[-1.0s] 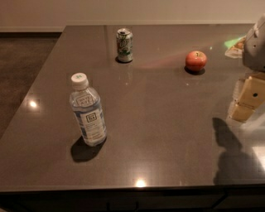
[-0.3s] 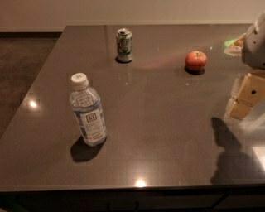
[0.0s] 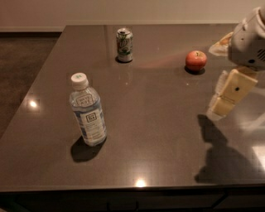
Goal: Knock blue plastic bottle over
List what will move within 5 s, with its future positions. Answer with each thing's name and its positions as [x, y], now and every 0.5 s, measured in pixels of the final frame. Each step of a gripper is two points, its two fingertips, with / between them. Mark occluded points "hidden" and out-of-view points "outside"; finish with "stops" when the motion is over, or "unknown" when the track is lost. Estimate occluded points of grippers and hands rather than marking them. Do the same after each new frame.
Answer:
clear plastic water bottle: [89, 112] [89, 112] [89, 112] [89, 112] [89, 112] [89, 112] [90, 110] [96, 105] [111, 95] [130, 91] [142, 94]
robot gripper: [212, 117]/[210, 51] [180, 119]/[181, 54] [141, 125]/[148, 60] [118, 130]/[127, 66] [95, 135]/[107, 72] [76, 136]/[90, 78] [74, 125]/[87, 86] [81, 113]/[92, 89] [97, 104]/[107, 79] [118, 100]/[124, 76] [130, 104]/[133, 79]

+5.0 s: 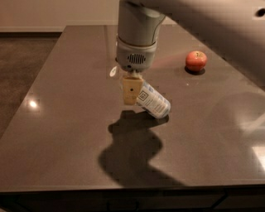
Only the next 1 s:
clear plastic water bottle: [142, 94] [145, 98] [146, 104]
robot gripper: [130, 104]/[133, 79] [130, 110]/[133, 83] [130, 119]/[134, 86]

